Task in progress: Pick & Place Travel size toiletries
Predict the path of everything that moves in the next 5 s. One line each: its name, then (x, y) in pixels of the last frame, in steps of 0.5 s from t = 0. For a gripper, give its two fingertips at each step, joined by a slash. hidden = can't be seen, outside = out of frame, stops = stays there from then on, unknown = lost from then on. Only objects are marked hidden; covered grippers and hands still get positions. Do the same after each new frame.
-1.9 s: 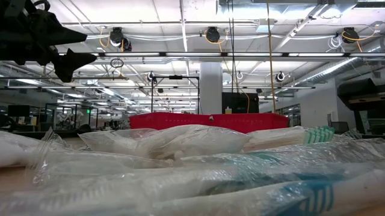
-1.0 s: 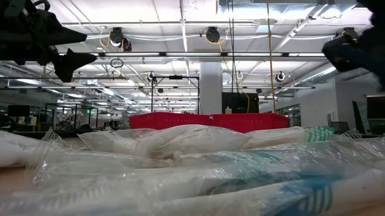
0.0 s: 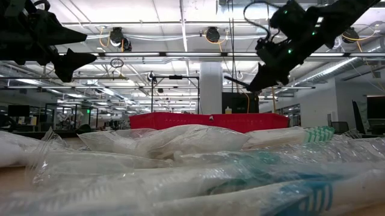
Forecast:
dark blue disposable razor: (242, 84) (239, 109) hidden hidden hidden hidden hidden hidden hidden hidden hidden
dark blue disposable razor: hidden hidden hidden hidden hidden hidden hidden hidden (324, 118) (307, 96) (273, 86)
robot's right gripper: (254, 88)/(254, 89) (250, 110)/(251, 111) (248, 109)/(250, 110) (249, 85)/(250, 88) (321, 87)/(309, 97) (366, 136)/(351, 139) (357, 144)/(352, 143) (356, 144)/(354, 144) (339, 105)/(337, 105) (319, 89)/(318, 89) (285, 80)/(284, 81)

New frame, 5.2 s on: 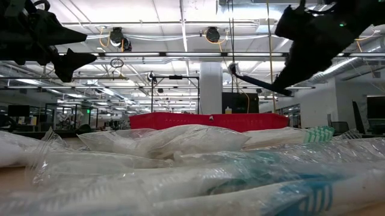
dark blue disposable razor: (259, 82) (241, 82) (239, 98) (238, 108) hidden hidden hidden hidden hidden hidden hidden
robot's right gripper: (271, 80)/(271, 81) (248, 82)/(249, 83) (252, 100)/(253, 101) (251, 109)/(252, 109) (250, 108)/(252, 109) (243, 96)/(242, 97) (295, 84)/(278, 92) (331, 124)/(309, 130) (325, 123)/(311, 127) (294, 88)/(282, 96) (347, 120)/(328, 127)

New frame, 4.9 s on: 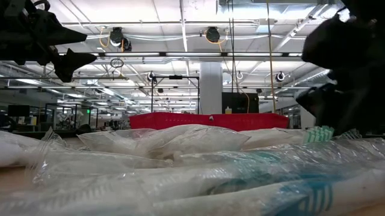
robot's right gripper: (330, 114)/(313, 120) (349, 127)/(332, 132) (324, 109)/(313, 114) (354, 128)/(344, 132) (355, 98)/(351, 100) outside/(378, 105) outside (356, 128)/(352, 135) (323, 128)/(321, 139) (368, 165)/(359, 167) (369, 168)/(355, 165)

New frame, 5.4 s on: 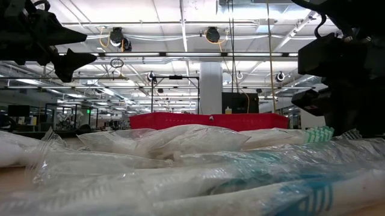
dark blue disposable razor: hidden (309, 99) (278, 92) (241, 96) (236, 110) hidden hidden hidden hidden hidden hidden
robot's right gripper: (361, 166)/(358, 166) (328, 110)/(326, 111) (258, 78)/(258, 79) (243, 92)/(243, 93) (240, 106)/(242, 107) (236, 100)/(240, 102) (243, 41)/(241, 47) outside outside outside outside/(366, 92)

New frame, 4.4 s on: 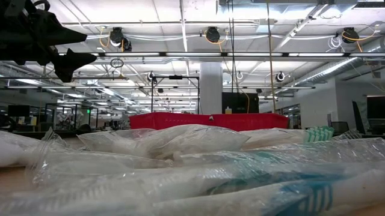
wrapped red and white toothbrush: hidden hidden hidden hidden hidden (310, 28) (253, 85) (255, 97) (254, 106) (254, 115) (257, 116)
wrapped green and white toothbrush: (192, 160) (192, 160) (192, 160) (186, 160) (180, 161) (174, 161) stops
wrapped blue and white toothbrush: (202, 179) (202, 179) (202, 179) (197, 179) (193, 179) (189, 179) stops
robot's right gripper: outside outside/(358, 68) outside/(380, 124) outside outside (310, 45)/(303, 44) (271, 82)/(269, 80) (273, 91)/(270, 89) (276, 92)/(271, 90) (280, 95)/(274, 92) (271, 91)/(266, 90)

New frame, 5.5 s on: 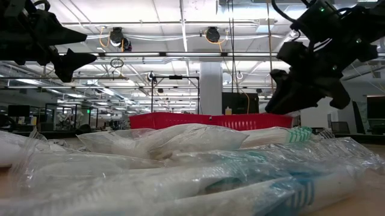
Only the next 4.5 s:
wrapped green and white toothbrush: (174, 161) (174, 161) (174, 161) (174, 161) (172, 164) (169, 162) (169, 149) (170, 172) (170, 178) (169, 161)
wrapped blue and white toothbrush: (189, 179) (189, 179) (189, 179) (189, 179) (188, 180) (186, 180) (177, 151) (179, 172) (180, 179) (188, 176)
robot's right gripper: (271, 105)/(268, 103) (262, 77)/(258, 78) (303, 6)/(276, 22) (303, 47)/(266, 57) (300, 105)/(271, 105) (288, 105)/(278, 104) (274, 63)/(274, 63) (271, 46)/(267, 47) (271, 48)/(238, 57) (268, 127)/(248, 125)

